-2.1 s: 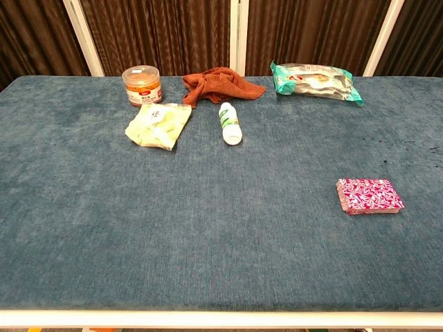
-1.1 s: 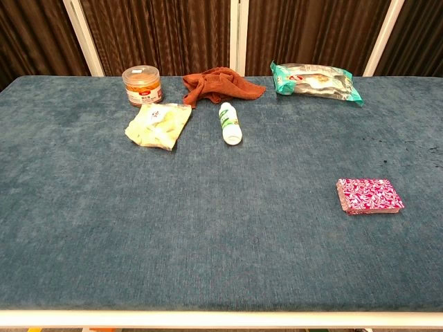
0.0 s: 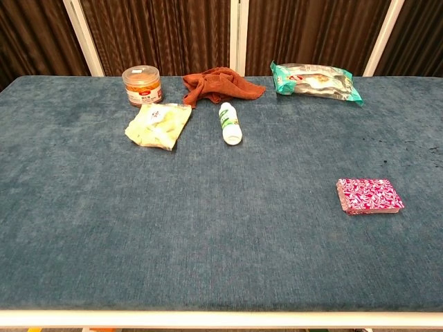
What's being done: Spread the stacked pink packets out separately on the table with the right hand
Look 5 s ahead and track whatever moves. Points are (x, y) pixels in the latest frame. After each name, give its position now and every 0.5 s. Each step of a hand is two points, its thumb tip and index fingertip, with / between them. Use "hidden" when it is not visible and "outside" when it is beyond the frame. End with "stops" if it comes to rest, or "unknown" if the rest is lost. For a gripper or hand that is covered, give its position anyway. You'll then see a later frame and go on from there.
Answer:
pink patterned packet: (370, 194) (370, 194) (370, 194) (370, 194) (370, 194) (370, 194) (370, 194) (370, 194) (370, 193) (371, 191) (371, 183)
right robot hand: outside (429, 187)/(402, 140) (410, 202)/(380, 155) (393, 216)/(362, 167) (383, 212)/(352, 165) (378, 214)/(350, 173) (374, 215)/(351, 179) (374, 212)/(352, 180) (374, 209)/(353, 179) (375, 207)/(354, 177) (374, 199)/(355, 168)

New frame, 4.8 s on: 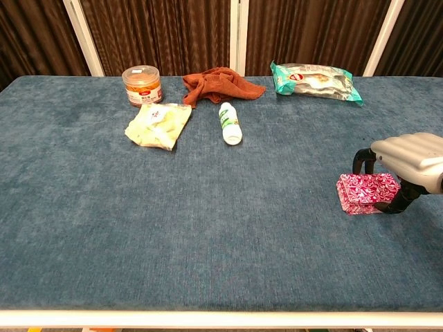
pink patterned packet: (372, 188) (365, 171) (336, 142) (316, 156) (314, 160) stops
right robot hand: (374, 205)/(355, 174) (368, 187)/(349, 157) (338, 158)/(321, 130) (320, 170)/(303, 143) (319, 168)/(296, 130) (377, 183)/(345, 137) (389, 212)/(355, 165) (380, 215)/(348, 173) (372, 213)/(347, 179) (372, 211)/(349, 179) (372, 208)/(351, 177)

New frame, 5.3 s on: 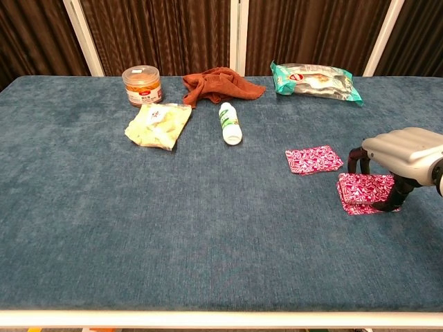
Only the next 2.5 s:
pink patterned packet: (370, 189) (380, 168) (387, 153) (385, 155) (388, 158) (388, 158)
right robot hand: (372, 205)/(352, 174) (382, 183)/(363, 153) (387, 167)/(372, 140) (386, 165)/(366, 129) (390, 165)/(363, 113) outside

